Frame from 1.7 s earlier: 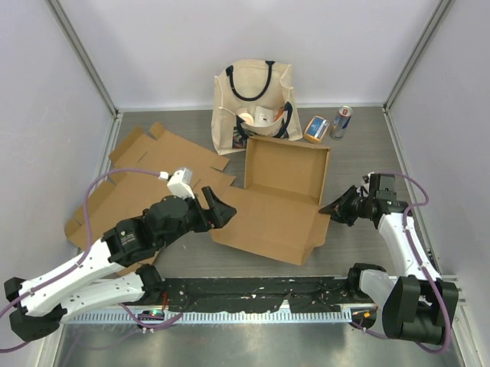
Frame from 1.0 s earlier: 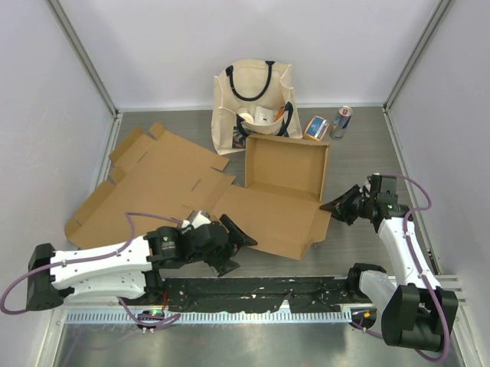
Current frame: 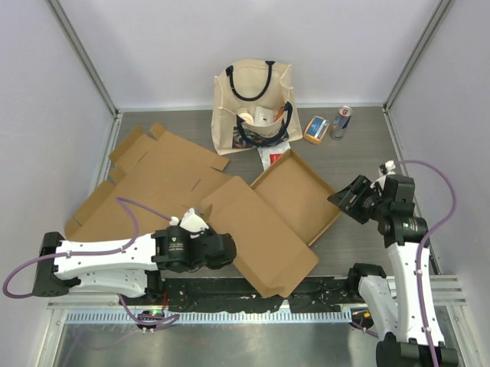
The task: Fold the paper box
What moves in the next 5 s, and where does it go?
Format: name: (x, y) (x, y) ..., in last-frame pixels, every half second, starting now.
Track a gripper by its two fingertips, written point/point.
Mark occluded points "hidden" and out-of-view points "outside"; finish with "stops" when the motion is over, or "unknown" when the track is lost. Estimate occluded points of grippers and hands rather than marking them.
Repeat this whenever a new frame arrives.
brown cardboard box: (269, 222) (238, 210) (220, 212) (233, 217) (248, 216) (254, 212) (226, 210) (205, 208) (209, 207) stops
red and white packet: (277, 162) (278, 162) (278, 161) hidden hidden (265, 158) (264, 160) (266, 161) (266, 161) (266, 161) (273, 174)
robot's left gripper: (231, 250)/(231, 249) (204, 223)/(205, 223) (190, 226)/(191, 226) (210, 226)/(210, 226) (207, 231)/(207, 231) (214, 223)/(214, 223) (197, 222)/(197, 222) (176, 223)/(176, 223) (182, 223)/(182, 223) stops
robot's right gripper: (329, 198)/(340, 207) (330, 162)/(341, 171) (286, 160)/(299, 165) (291, 157)/(299, 161) (280, 158)/(284, 162) (285, 161)/(286, 161) (288, 146)/(295, 150) (280, 151)/(293, 156) (275, 157)/(287, 158) (269, 161)/(282, 159) (281, 176)/(294, 174)

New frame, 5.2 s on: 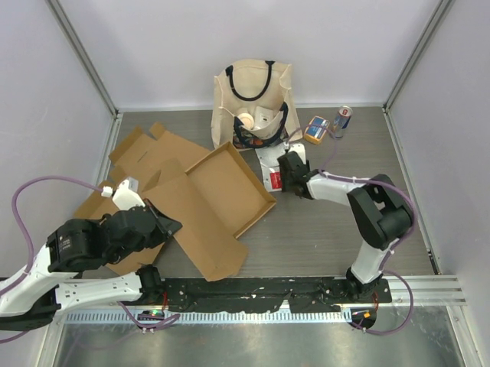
brown cardboard box: (209, 209) (209, 209) (210, 209) (215, 211) (219, 213) (220, 213) (220, 213) (225, 215) stops
red and white packet: (276, 179) (278, 180) (277, 182) (281, 182) (284, 182) (285, 182) (281, 184) (297, 187) (297, 193) (281, 203) (265, 212)
robot's left gripper: (181, 224)/(181, 224) (181, 224)/(181, 224) (181, 225)/(181, 225) (183, 227)/(183, 227) (184, 228)/(184, 228) (184, 229)/(184, 229) (184, 229)/(184, 229) (183, 230)/(183, 230) (190, 233)/(190, 233) (194, 232)/(194, 232) (197, 225)/(197, 225)
robot's right gripper: (290, 184)/(303, 183) (289, 187)/(308, 187) (277, 178)/(291, 176) (292, 181)/(292, 181) (308, 178)/(315, 179) (284, 176)/(302, 174) (277, 181)/(287, 177) (295, 181)/(295, 181) (292, 173)/(292, 173) (255, 199)/(273, 190) (185, 259)/(202, 240)

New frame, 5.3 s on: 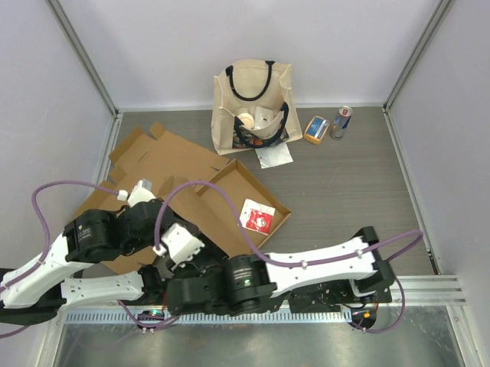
brown cardboard box: (226, 218) (231, 216) (250, 210) (268, 202) (263, 194) (266, 195) (265, 197) (262, 198) (259, 197) (257, 197) (260, 194)
red and white packet: (257, 217) (260, 218) (265, 220) hidden (273, 232) (270, 234) (271, 236) stops
robot's left gripper: (197, 228)/(197, 227) (186, 229)/(197, 220) (206, 214)/(219, 217) (229, 212)/(244, 222) (212, 209)/(228, 217) (222, 214)/(231, 217) (221, 214)/(221, 214) (217, 216)/(217, 216) (212, 218)/(212, 218) (215, 221)/(215, 221) (214, 222)/(214, 222)
robot's right gripper: (191, 256)/(205, 241) (217, 240)/(218, 239) (246, 217)/(247, 217) (255, 200)/(256, 200) (240, 179)/(241, 179) (248, 169)/(249, 170) (268, 179)/(295, 171) (298, 165)/(321, 161) (283, 150)/(290, 144) (263, 142)/(267, 134) (257, 146)/(258, 141)

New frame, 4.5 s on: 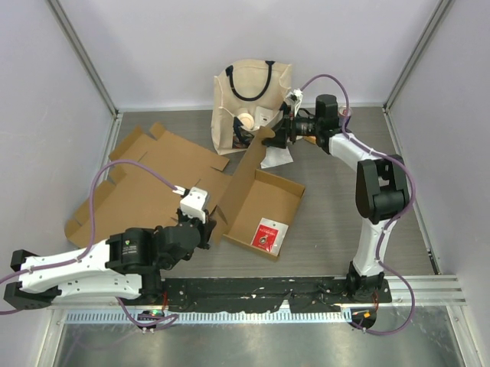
brown cardboard box: (256, 196) (260, 194) (264, 191) (276, 189) (281, 187) (279, 182) (281, 186) (285, 189) (286, 188) (287, 186) (286, 182)
red and white packet: (269, 236) (274, 236) (278, 236) (274, 238) (265, 236) (258, 223) (259, 221) (265, 222) (267, 222) stops
robot's left gripper: (215, 221)/(215, 221) (213, 222)/(213, 222) (216, 212)/(216, 212) (224, 189)/(224, 189) (231, 166)/(231, 166) (236, 149)/(236, 149) (237, 161)/(237, 161) (242, 164)/(242, 164) (242, 166)/(242, 166) (242, 167)/(242, 167) (244, 162)/(244, 162)
robot's right gripper: (263, 143)/(267, 134) (257, 145)/(257, 141) (271, 142)/(271, 142) (302, 157)/(302, 157) (313, 152)/(314, 153) (318, 153)/(318, 153) (311, 174)/(328, 176) (327, 156)/(354, 159) (340, 159)/(363, 161) (328, 154)/(341, 150) (328, 151)/(329, 151)

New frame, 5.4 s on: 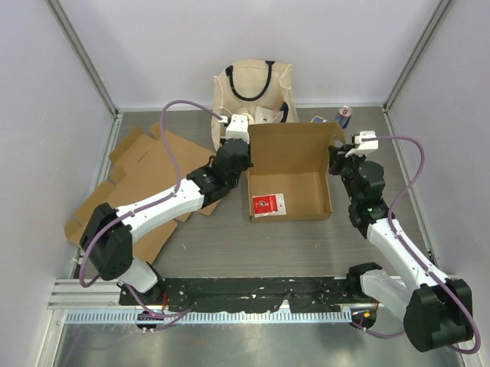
brown cardboard box: (291, 171) (293, 182) (294, 191) (294, 195) (293, 196) (294, 195) (296, 192) (297, 195) (296, 199) (294, 201) (290, 199)
robot's left gripper: (245, 145)/(245, 145) (249, 162)/(249, 162) (252, 169)/(252, 169) (252, 172)/(252, 172) (252, 174)/(252, 174) (244, 182)/(253, 184) (233, 206)/(247, 212) (268, 196)/(274, 197) (262, 203)/(272, 203) (253, 195)/(266, 195) (245, 193)/(260, 191)
robot's right gripper: (331, 147)/(331, 147) (336, 167)/(338, 167) (337, 161)/(340, 162) (329, 181)/(348, 190) (332, 204)/(350, 216) (290, 155)/(304, 167) (283, 180)/(296, 191) (289, 191)/(305, 199) (339, 183)/(359, 200) (328, 205)/(339, 214) (329, 203)/(331, 205)

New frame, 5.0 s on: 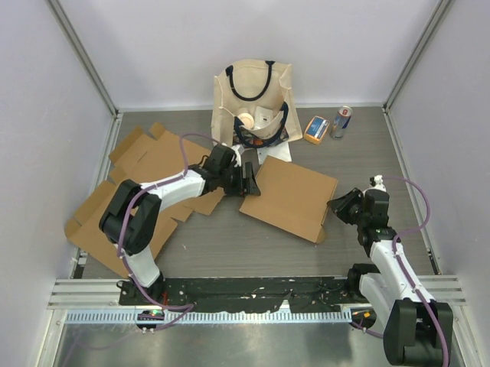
brown cardboard box: (289, 199) (289, 196) (292, 194) (294, 193) (294, 191) (294, 192) (285, 201) (271, 215) (270, 218) (273, 212) (276, 202)
robot's left gripper: (245, 194)/(259, 192) (245, 195)/(262, 192) (248, 194)/(265, 188) (248, 195)/(265, 187) (254, 194)/(270, 185) (261, 193)/(270, 185) (248, 215)/(254, 199) (236, 225)/(240, 206) (237, 228)/(241, 208) (231, 230)/(237, 200) (192, 200)/(207, 191)
robot's right gripper: (329, 203)/(331, 204) (330, 199)/(331, 200) (334, 199)/(334, 200) (336, 199)/(336, 200) (336, 198)/(337, 199) (333, 199)/(338, 205) (296, 185)/(315, 178) (250, 227)/(260, 202) (253, 231)/(259, 204) (256, 220)/(261, 199) (259, 203)/(266, 183)

